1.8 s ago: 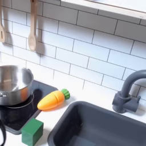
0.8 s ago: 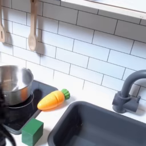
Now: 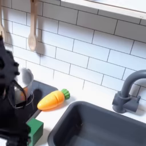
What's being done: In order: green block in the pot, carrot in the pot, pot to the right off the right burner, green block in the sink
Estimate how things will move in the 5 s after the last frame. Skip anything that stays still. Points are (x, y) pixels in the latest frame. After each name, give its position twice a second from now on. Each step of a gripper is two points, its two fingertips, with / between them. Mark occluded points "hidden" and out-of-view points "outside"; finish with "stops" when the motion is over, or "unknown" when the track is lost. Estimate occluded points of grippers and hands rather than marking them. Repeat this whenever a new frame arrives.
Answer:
green block: (33, 132) (33, 132) (33, 132) (33, 132) (33, 132) (33, 132) (32, 132) (31, 133) (30, 133) (32, 110) (33, 87)
gripper: outside outside/(19, 142) (3, 125)/(27, 132) (17, 118)/(39, 124) (23, 117)/(46, 123) (23, 120)/(43, 127) (22, 128)/(42, 135) (23, 134)/(36, 139) (24, 134)/(34, 138) (28, 111)/(39, 114) (29, 84)/(40, 86)

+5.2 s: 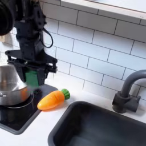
green block: (34, 78) (29, 67) (22, 68) (16, 68) (15, 74) (16, 82) (16, 86) stops
gripper: (29, 78)/(40, 80) (22, 64)/(33, 65) (14, 65)/(24, 66) (11, 67)/(21, 69) (5, 71)/(20, 73) (8, 71)/(28, 75) (22, 73)/(41, 77) (31, 76)/(50, 81) (37, 80)/(55, 85) (42, 87)/(58, 93) (45, 91)/(60, 97)

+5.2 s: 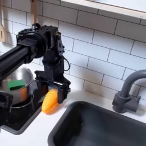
orange toy carrot: (52, 100) (51, 99) (50, 101) (48, 97) (45, 88) (41, 75) (30, 66) (23, 65) (14, 68) (11, 75) (5, 81)
gripper: (46, 92)/(61, 97) (47, 92)/(61, 97) (47, 95)/(58, 98) (46, 91)/(57, 95) (44, 81)/(56, 84) (37, 69)/(49, 73) (26, 59)/(39, 62) (18, 59)/(31, 61) (9, 61)/(23, 64) (5, 65)/(21, 67) (4, 66)/(24, 70)

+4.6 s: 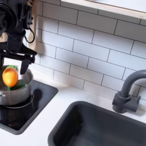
green block: (16, 86) (17, 86) (17, 86) (19, 87) (21, 89) (23, 91) (29, 95) (33, 99) (36, 102) (37, 104) (37, 104)
orange toy carrot: (10, 76) (3, 83) (2, 84) (3, 86) (5, 87) (7, 89) (12, 93) (15, 97) (18, 101) (19, 102) (19, 102)
steel pot: (10, 85) (10, 85) (10, 85) (12, 87) (14, 88) (16, 90) (20, 94) (24, 98) (27, 102) (28, 102) (28, 102)
gripper: (3, 65)/(21, 68) (5, 66)/(24, 70) (10, 72)/(20, 74) (19, 84)/(19, 84) (19, 86)/(19, 86) (27, 91)/(27, 91) (31, 95)/(31, 95) (36, 100)/(36, 100) (42, 103)/(42, 103) (40, 96)/(44, 98) (28, 82)/(45, 89)

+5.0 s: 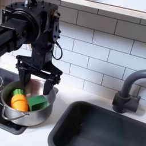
green block: (37, 104) (37, 104) (37, 104) (37, 104) (37, 104) (37, 104) (36, 104) (34, 103) (36, 95) (42, 84) (51, 79)
orange toy carrot: (19, 102) (19, 102) (19, 102) (19, 102) (19, 102) (19, 102) (16, 102) (16, 103) (19, 103) (23, 103) (25, 102)
gripper: (28, 82)/(45, 89) (22, 89)/(39, 96) (18, 93)/(33, 102) (21, 93)/(35, 102) (25, 93)/(39, 102) (28, 94)/(41, 104) (28, 96)/(39, 106) (28, 100)/(36, 106) (33, 93)/(39, 97) (34, 77)/(41, 81) (48, 73)/(55, 77)

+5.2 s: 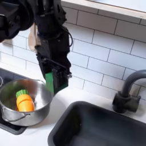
green block: (57, 81) (75, 103) (88, 121) (92, 138) (89, 143) (86, 143) stops
gripper: (54, 77)/(61, 82) (70, 98)/(78, 103) (86, 114)/(94, 120) (91, 123)/(100, 131) (87, 118)/(104, 130) (70, 103)/(89, 114) (57, 95)/(76, 105) (49, 95)/(68, 104) (34, 98)/(54, 105) (33, 109)/(53, 116) (40, 112)/(49, 115)

